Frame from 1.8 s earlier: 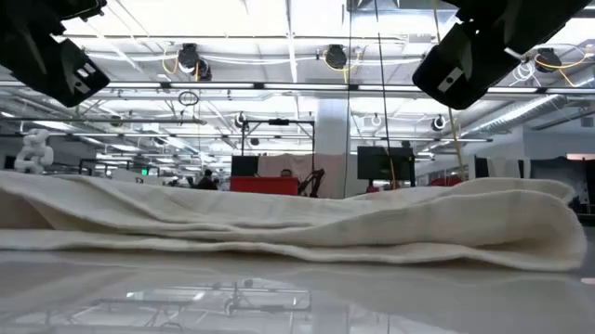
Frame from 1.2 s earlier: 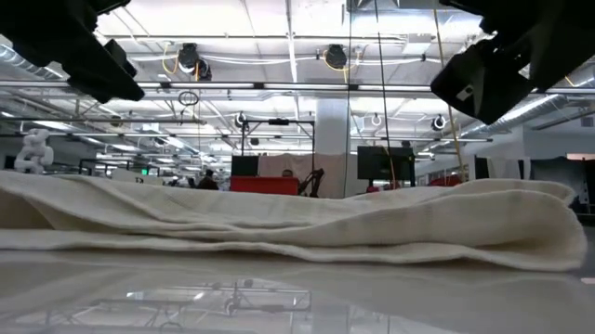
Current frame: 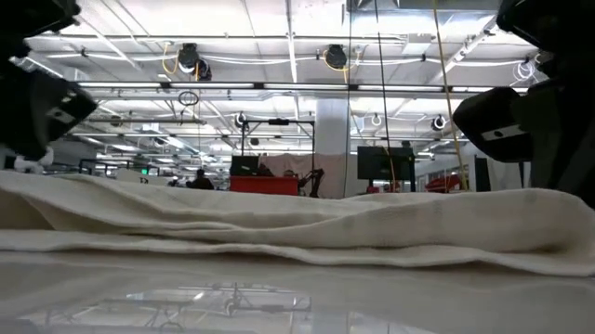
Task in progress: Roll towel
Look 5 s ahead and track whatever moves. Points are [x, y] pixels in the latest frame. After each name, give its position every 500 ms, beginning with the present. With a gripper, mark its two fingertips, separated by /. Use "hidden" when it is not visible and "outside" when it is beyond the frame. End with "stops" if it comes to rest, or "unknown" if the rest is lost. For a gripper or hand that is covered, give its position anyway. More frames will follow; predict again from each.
cream plaid towel: [297, 225] [297, 224] [297, 224] [306, 199] [301, 188] [297, 249] [297, 249] [305, 248] [313, 240] [249, 223] [249, 223]
robot's left gripper: [42, 153]/outside [13, 180]/outside outside outside outside outside [129, 88]/[115, 81] [110, 202]/[109, 202] [139, 215]/[138, 215] [167, 165]/[166, 166] [174, 26]/[165, 18]
robot's right gripper: [550, 226]/[543, 225] [542, 189]/[540, 190] [539, 189]/[538, 189] [519, 75]/[518, 76] outside outside [488, 128]/[444, 139] [477, 213]/[475, 212] [450, 236]/[450, 236] [394, 113]/[393, 114] [487, 177]/[474, 172]

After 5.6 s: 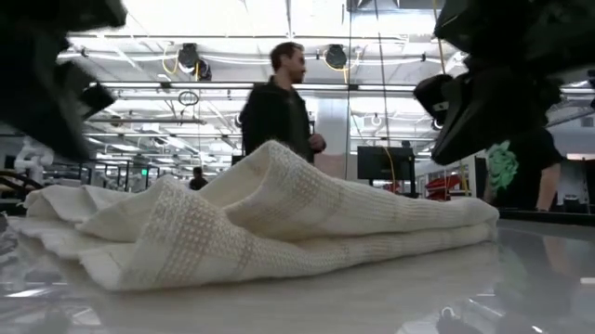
cream plaid towel: [249, 223] [248, 222] [244, 216] [244, 216] [244, 216] [248, 217] [267, 216] [277, 217] [277, 218] [273, 209] [248, 152]
robot's left gripper: [82, 158]/[80, 157] [86, 224]/[84, 224] [150, 193]/[149, 194] [109, 113]/[104, 111] [149, 108]/[64, 123] [127, 177]/[10, 225] [133, 217]/[100, 236] [120, 228]/[107, 235] [121, 228]/[108, 235] [119, 225]/[105, 233] [57, 139]/[37, 138]
robot's right gripper: [438, 161]/[437, 161] [441, 225]/[441, 225] [406, 159]/[406, 159] [501, 174]/[492, 174] [520, 201]/[451, 174] [506, 247]/[439, 210] [486, 238]/[447, 219] [540, 252]/[469, 222] [516, 265]/[439, 226] [459, 253]/[455, 251] [441, 112]/[439, 114]

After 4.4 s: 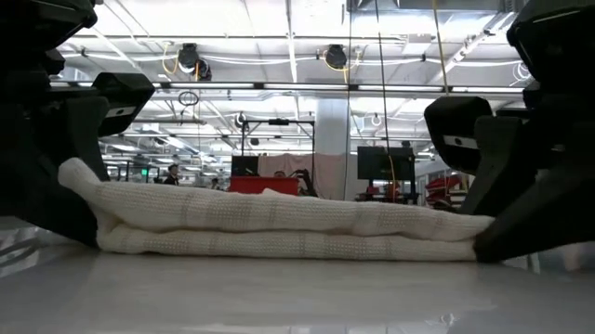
cream plaid towel: [277, 222] [256, 160] [217, 119] [187, 132] [181, 123] [179, 119] [163, 137] [156, 137] [152, 137] stops
robot's left gripper: [121, 227]/[108, 235] [73, 168]/[55, 170] [3, 86]/outside [21, 82]/[17, 80] [27, 120]/[23, 118] outside outside outside outside outside outside
robot's right gripper: [467, 261]/[449, 251] [464, 129]/[462, 130] [410, 46]/[408, 49] [344, 16]/[343, 19] [331, 108]/[331, 110] [357, 12]/[356, 15] [333, 90]/[333, 93] [318, 50]/[318, 53] [314, 108]/[311, 122] outside/[257, 25] outside/[166, 25]

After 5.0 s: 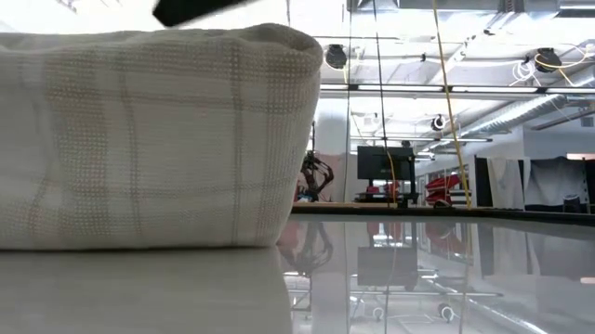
cream plaid towel: [151, 137] [151, 137] [151, 141] [157, 144] [164, 148] [163, 152] [160, 157] [156, 161] [156, 167] [167, 167] [143, 146]
robot's left gripper: outside outside outside outside outside outside [156, 94]/[130, 9] [175, 78]/[138, 8] [150, 151]/[130, 133] [41, 148]/[34, 147] outside
robot's right gripper: outside/[166, 25] [111, 80]/[161, 89] [122, 103]/[149, 103] [166, 138]/[167, 138] [221, 120]/[221, 120] [219, 136]/[219, 136] [224, 140]/[224, 141] [226, 144]/[226, 144] [225, 145]/[226, 146] [255, 151]/[255, 152] [203, 91]/[204, 95]

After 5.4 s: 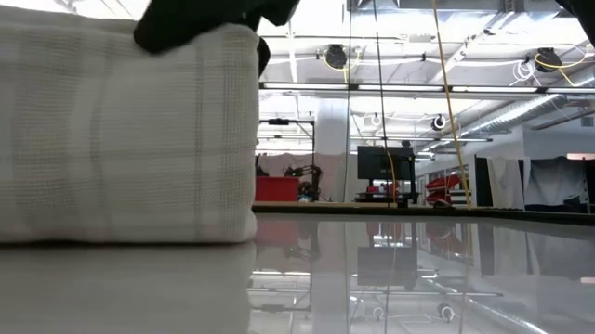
cream plaid towel: [125, 130] [137, 128] [137, 129] [137, 130] [156, 150] [176, 171] [168, 197] [155, 206] [151, 203] [150, 202] [142, 205]
robot's right gripper: [149, 38]/[156, 78] outside [254, 26]/[253, 47] [230, 95]/[229, 95] [251, 108]/[249, 110] [329, 53]/[326, 56] [291, 194]/[285, 203] [274, 175]/[257, 190] [296, 128]/[268, 128] [201, 88]/[199, 88] [196, 204]/[195, 176]

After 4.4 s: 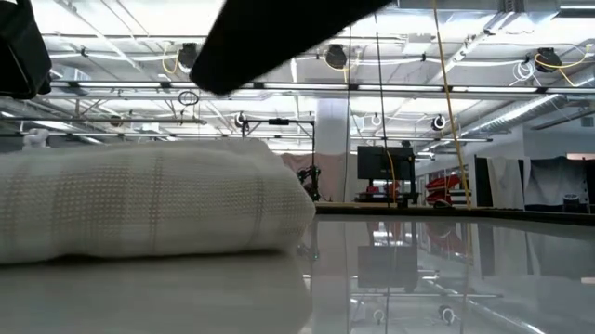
cream plaid towel: [151, 201] [143, 205] [135, 208] [135, 207] [138, 209] [147, 213] [154, 213] [152, 212] [152, 212] [155, 211] [163, 203]
robot's right gripper: [210, 76]/[204, 81] [197, 194]/[196, 166] [188, 262]/[189, 229] [192, 258]/[194, 229] [201, 251]/[209, 232] [250, 257]/[246, 241] [235, 240]/[239, 226] [239, 241]/[236, 221] [240, 239]/[232, 218] [240, 238]/[230, 215] [266, 157]/[249, 147]

